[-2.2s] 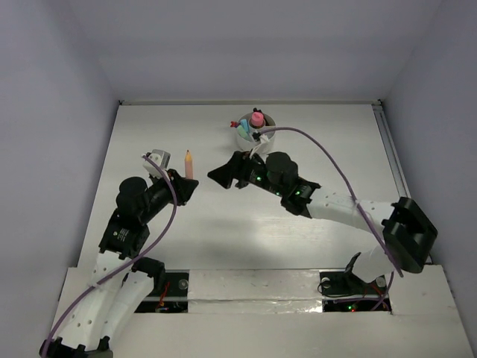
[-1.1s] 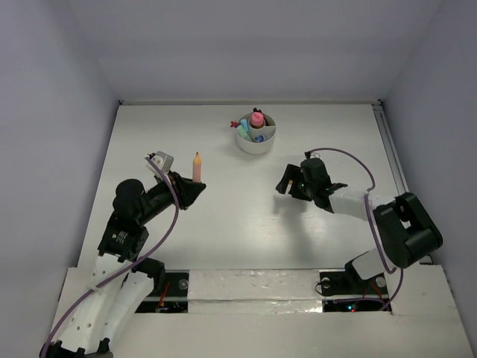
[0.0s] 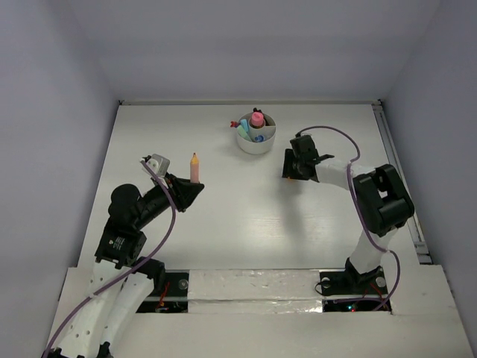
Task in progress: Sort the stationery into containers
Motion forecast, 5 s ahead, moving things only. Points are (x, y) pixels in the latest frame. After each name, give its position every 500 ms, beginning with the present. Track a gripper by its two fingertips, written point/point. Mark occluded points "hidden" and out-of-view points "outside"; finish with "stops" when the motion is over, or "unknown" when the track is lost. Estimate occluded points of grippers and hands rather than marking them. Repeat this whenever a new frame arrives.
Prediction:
orange highlighter cap: (289, 177) (290, 177) (270, 165) (218, 139) (200, 140) (195, 142) (194, 143) (193, 146) (194, 151) (192, 157) (192, 161)
robot's right gripper: (285, 174)/(296, 175) (291, 173)/(295, 173) (271, 152)/(276, 152) (215, 137)/(219, 136) (195, 136)/(198, 135) (192, 139)/(196, 137) (190, 141)/(194, 140) (189, 145)/(193, 144) (189, 151)/(193, 150) (188, 157)/(191, 156) (188, 164)/(193, 162)

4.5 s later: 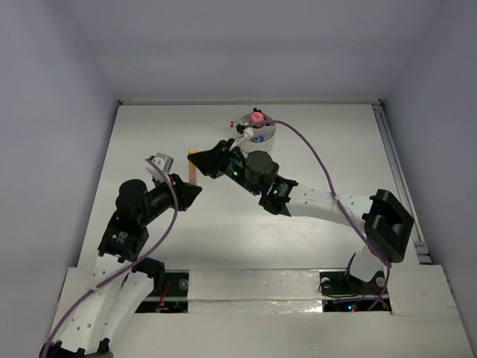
orange highlighter body: (192, 173) (192, 177) (192, 183) (192, 192) (193, 198) (194, 201) (197, 200) (207, 189) (241, 136) (246, 123) (247, 128)
orange highlighter cap: (192, 157) (192, 161) (193, 168) (193, 177) (194, 184) (195, 186) (197, 186) (207, 174) (243, 122) (246, 109) (244, 117)
robot's left gripper: (197, 185)/(200, 186) (197, 189)/(200, 190) (196, 193)/(199, 194) (196, 206)/(199, 207) (195, 213)/(198, 213) (195, 213)/(198, 213) (196, 208)/(199, 209) (187, 180)/(195, 182) (181, 175)/(204, 183) stops
robot's right gripper: (188, 157)/(191, 156) (189, 163)/(193, 162) (186, 168)/(190, 167) (190, 182)/(194, 181) (191, 190)/(195, 189) (189, 191)/(194, 190) (193, 188)/(197, 186) (202, 173)/(207, 172) (243, 112)/(248, 112) stops

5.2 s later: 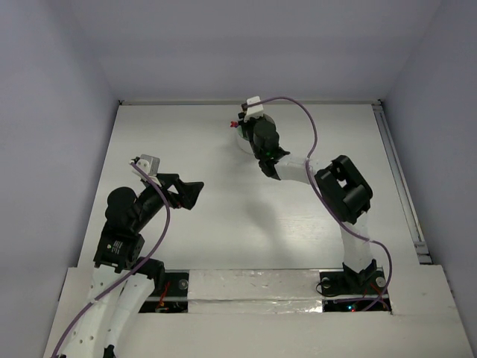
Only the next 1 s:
robot's right gripper: (243, 113)/(249, 111) (240, 119)/(257, 114) (268, 108)/(294, 107)

